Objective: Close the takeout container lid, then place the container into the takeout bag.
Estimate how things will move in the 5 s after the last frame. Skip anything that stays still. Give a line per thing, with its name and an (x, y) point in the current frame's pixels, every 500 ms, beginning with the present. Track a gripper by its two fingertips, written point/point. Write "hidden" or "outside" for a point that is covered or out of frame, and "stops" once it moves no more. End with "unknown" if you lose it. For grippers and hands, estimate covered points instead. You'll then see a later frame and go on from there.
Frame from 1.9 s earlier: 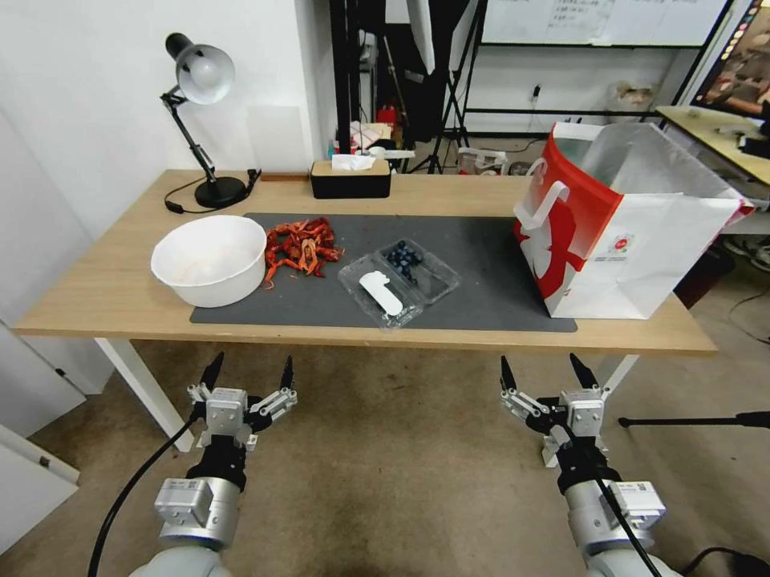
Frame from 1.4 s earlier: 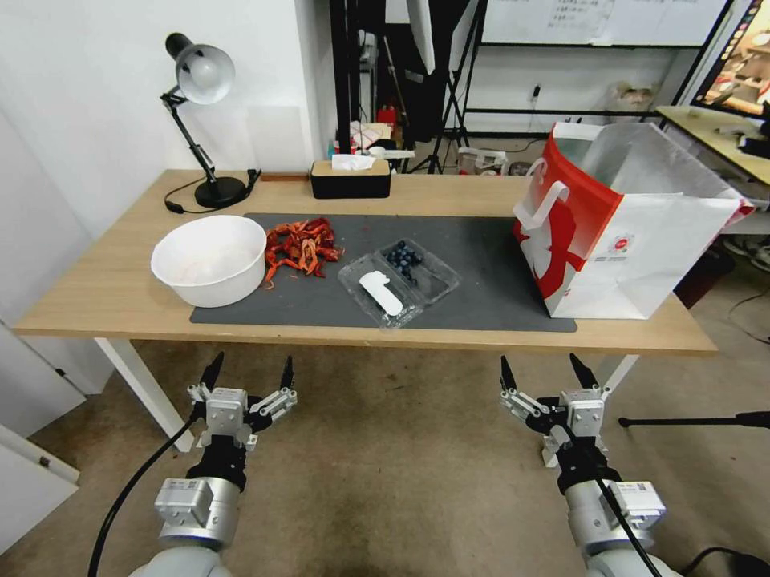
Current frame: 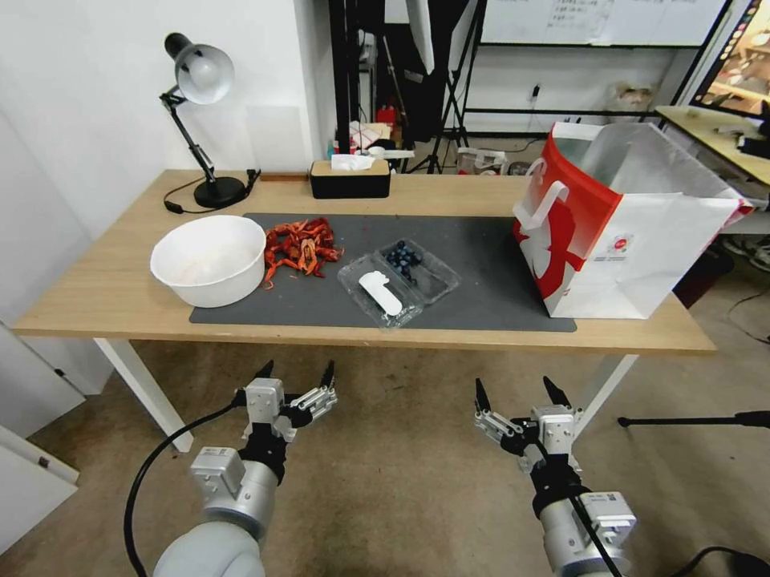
robot's left gripper: (275, 362)/(332, 361) (278, 362)/(334, 364) (273, 364)/(329, 365) (266, 367)/(323, 367) (263, 368)/(320, 368) (259, 367)/(316, 365) (258, 366)/(315, 364) (257, 367)/(314, 365) (258, 368)/(314, 366) (253, 368)/(310, 366) (252, 369)/(308, 366)
robot's right gripper: (542, 378)/(477, 381) (549, 372)/(484, 375) (538, 354)/(477, 359) (516, 317)/(460, 326) (498, 304)/(446, 315) (486, 299)/(436, 311) (480, 297)/(430, 310) (472, 297)/(422, 310) (460, 295)/(411, 307) (444, 297)/(395, 311) (429, 301)/(381, 315)

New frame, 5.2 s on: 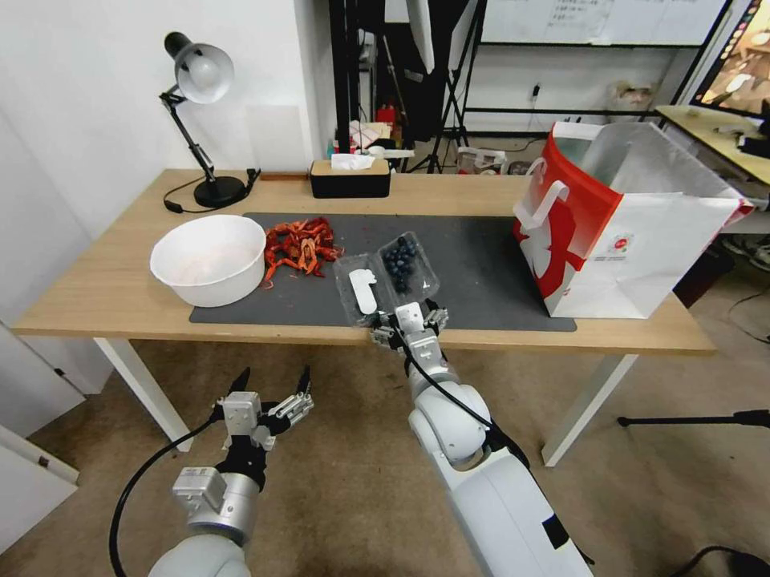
robot's left gripper: (251, 369)/(308, 366) (250, 370)/(306, 367) (251, 370)/(308, 367) (253, 369)/(310, 367) (255, 368)/(311, 365) (261, 369)/(317, 367) (270, 371)/(324, 368) (327, 335)/(358, 307) (374, 325)/(400, 291) (394, 314)/(423, 282) (387, 317)/(416, 285)
robot's right gripper: (424, 300)/(377, 315) (413, 301)/(365, 315) (407, 303)/(358, 318) (424, 299)/(372, 314) (491, 297)/(433, 307) (536, 335)/(477, 336) (537, 344)/(478, 344) (524, 346)/(465, 349) (524, 354)/(465, 358) (522, 361)/(464, 365) (521, 361)/(463, 365)

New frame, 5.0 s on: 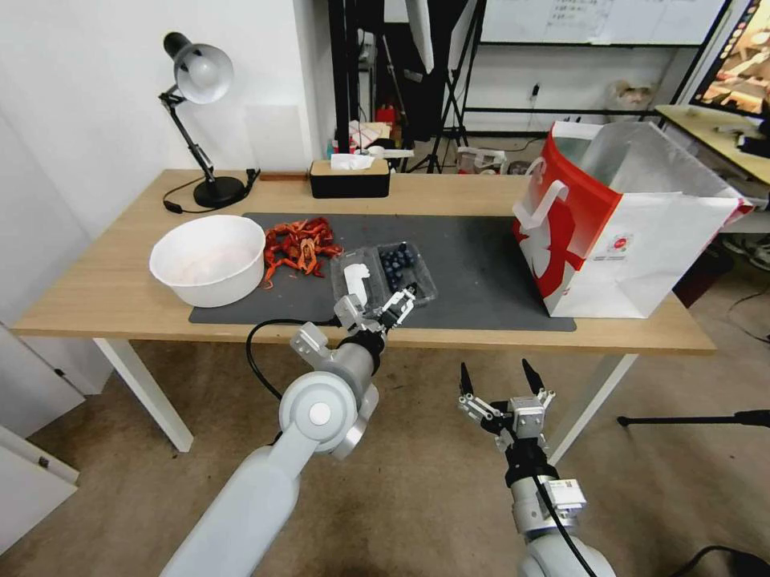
clear plastic container of blueberries: (384, 281) (384, 281) (383, 279) (380, 276) (376, 274) (373, 272) (376, 271) (389, 276) (399, 278) (404, 275) (407, 272)
robot's left gripper: (387, 317)/(416, 285) (384, 317)/(412, 285) (379, 312)/(405, 278) (373, 301)/(401, 269) (363, 294)/(396, 269) (360, 292)/(399, 273) (360, 287)/(403, 277) (360, 281)/(404, 273) (369, 274)/(413, 267) (399, 270)/(441, 262) (425, 284)/(458, 263)

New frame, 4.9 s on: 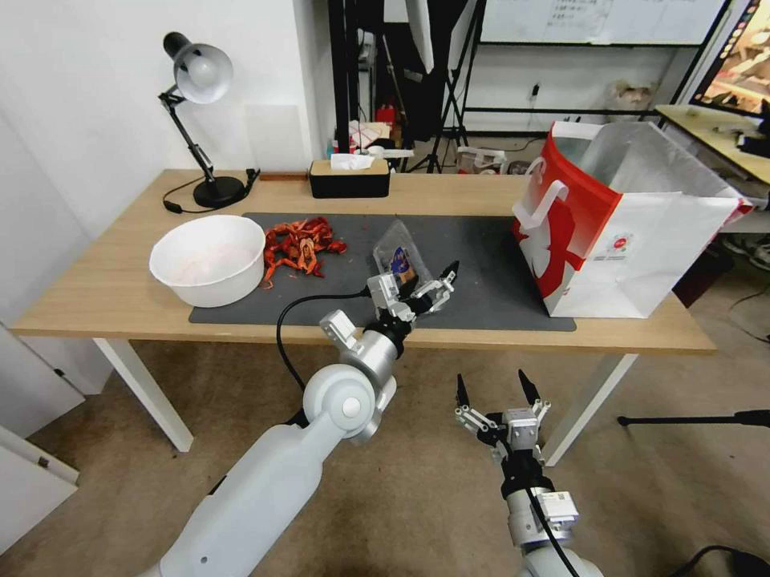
robot's left gripper: (423, 280)/(459, 263) (428, 289)/(452, 268) (433, 289)/(437, 287) (431, 289)/(431, 289) (429, 292)/(429, 292) (428, 292)/(428, 292) (427, 292)/(427, 292) (425, 292)/(426, 292) (423, 291)/(424, 291) (396, 278)/(396, 278) (322, 288)/(335, 288)
robot's right gripper: (518, 372)/(459, 377) (519, 369)/(460, 373) (561, 312)/(501, 312) (550, 272)/(524, 245) (491, 257)/(464, 230) (456, 263)/(421, 245) (443, 274)/(407, 258) (433, 278)/(403, 263) (421, 279)/(411, 273) (419, 273)/(419, 273) (415, 263)/(415, 263)

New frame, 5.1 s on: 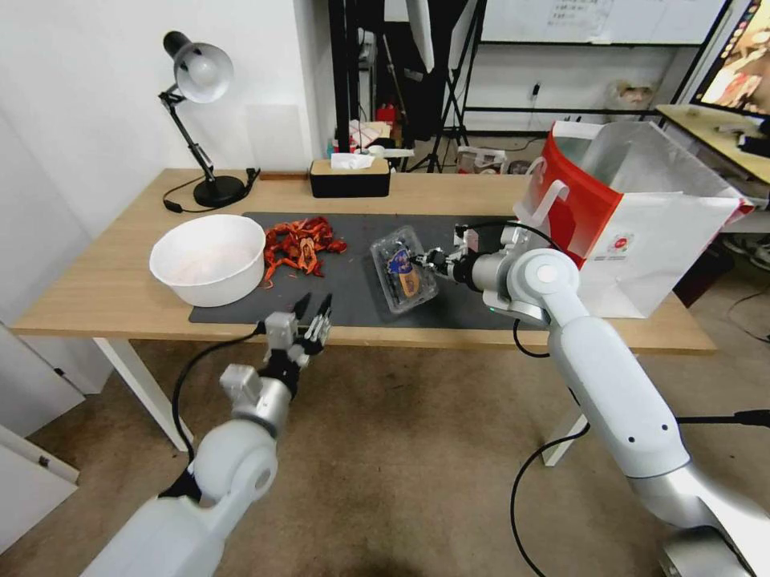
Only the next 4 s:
clear plastic container of blueberries: (403, 269) (434, 216) (544, 99) (657, 81) (638, 147) hidden hidden hidden hidden
robot's left gripper: (308, 298)/(329, 299) (272, 322)/(319, 324) (257, 344)/(309, 344) (261, 346)/(313, 346) (267, 346)/(318, 346) (267, 346)/(318, 346) (269, 345)/(320, 345) (266, 341)/(317, 340) (270, 346)/(321, 346)
robot's right gripper: (413, 259)/(413, 258) (436, 214)/(436, 214) (563, 82)/(563, 82) (704, 65)/(704, 65) (684, 138)/(683, 137) (673, 169)/(651, 148) (663, 124)/(599, 119) (589, 232)/(529, 237) (578, 339)/(519, 336)

